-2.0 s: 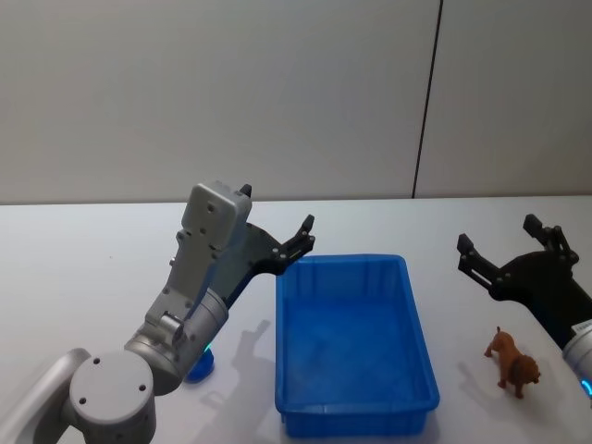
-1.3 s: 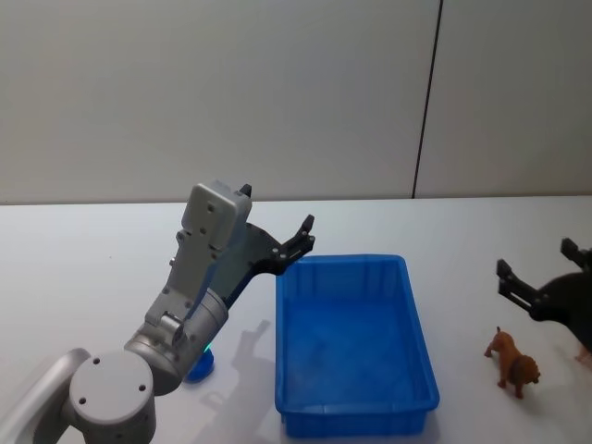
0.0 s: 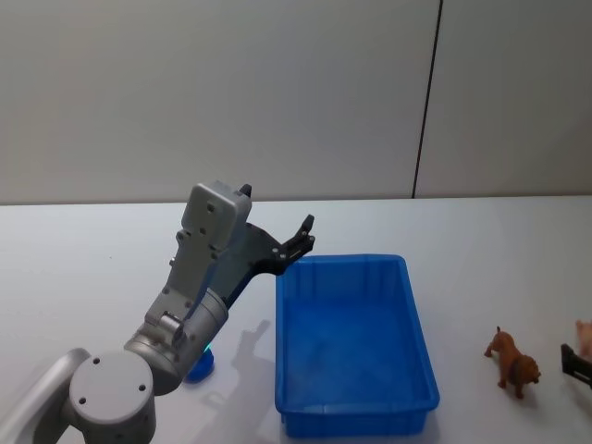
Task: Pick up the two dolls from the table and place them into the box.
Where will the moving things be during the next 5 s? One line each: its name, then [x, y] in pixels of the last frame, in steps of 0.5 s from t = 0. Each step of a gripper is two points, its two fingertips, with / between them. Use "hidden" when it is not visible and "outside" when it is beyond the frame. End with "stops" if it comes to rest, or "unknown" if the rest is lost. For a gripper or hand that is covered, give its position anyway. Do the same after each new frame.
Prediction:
pink toy pig: [590, 344] [589, 343] [584, 328] [547, 291] [502, 248] [423, 248] [383, 292] [354, 344] [330, 386] stops
robot's right gripper: [565, 355]/outside [570, 369]/outside [579, 350]/outside [555, 300]/[578, 291] [490, 256]/[511, 244] [413, 261]/[431, 247] [352, 297]/[382, 268] [371, 299]/[414, 263] [432, 312]/[479, 280] [471, 351]/[519, 322] [492, 379]/[540, 350]

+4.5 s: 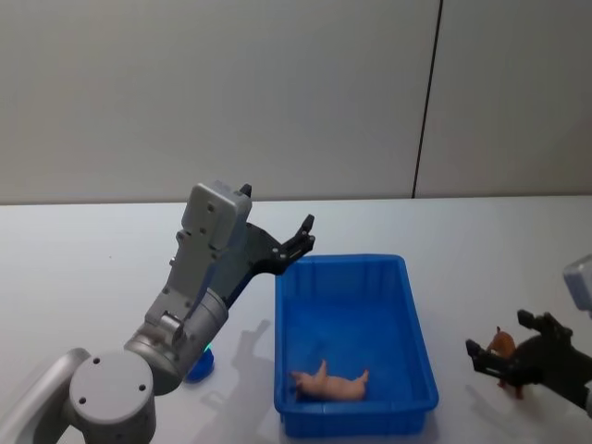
brown toy lion: [513, 363] [513, 363] [513, 363] [507, 342] [477, 291] [407, 259] [384, 382] stops
robot's left gripper: [248, 187]/[307, 217] [248, 187]/[307, 217] [248, 187]/[307, 217] [248, 187]/[307, 217] [248, 187]/[307, 217] [248, 187]/[307, 217] [248, 187]/[307, 217] [248, 187]/[307, 217] [246, 191]/[305, 221] [211, 231]/[270, 258] [177, 287]/[235, 310]
robot's right gripper: [471, 351]/[519, 322] [492, 379]/[540, 350] [507, 385]/[540, 365] [509, 364]/[529, 352] [477, 313]/[498, 298] [410, 283]/[429, 265] [357, 297]/[391, 260] [376, 295]/[419, 251] [416, 297]/[461, 256] [429, 299]/[474, 259] [432, 299]/[477, 259]

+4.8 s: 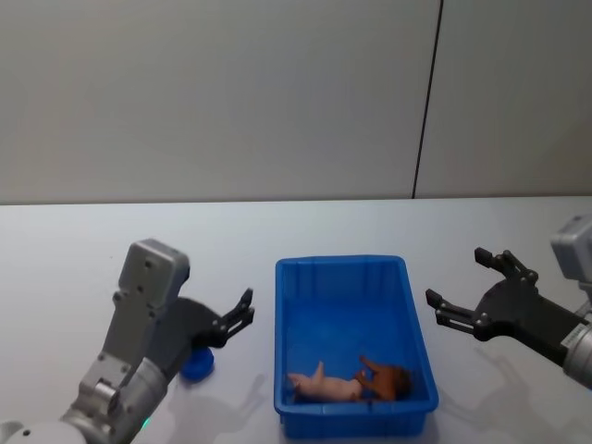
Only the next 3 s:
blue toy duck: [195, 360] [195, 360] [195, 360] [195, 360] [196, 357] [203, 339] [240, 297]
robot's left gripper: [186, 268]/[246, 292] [171, 304]/[227, 327] [171, 326]/[223, 348] [171, 337]/[220, 358] [181, 346]/[214, 361] [190, 336]/[215, 349] [228, 283]/[249, 295]

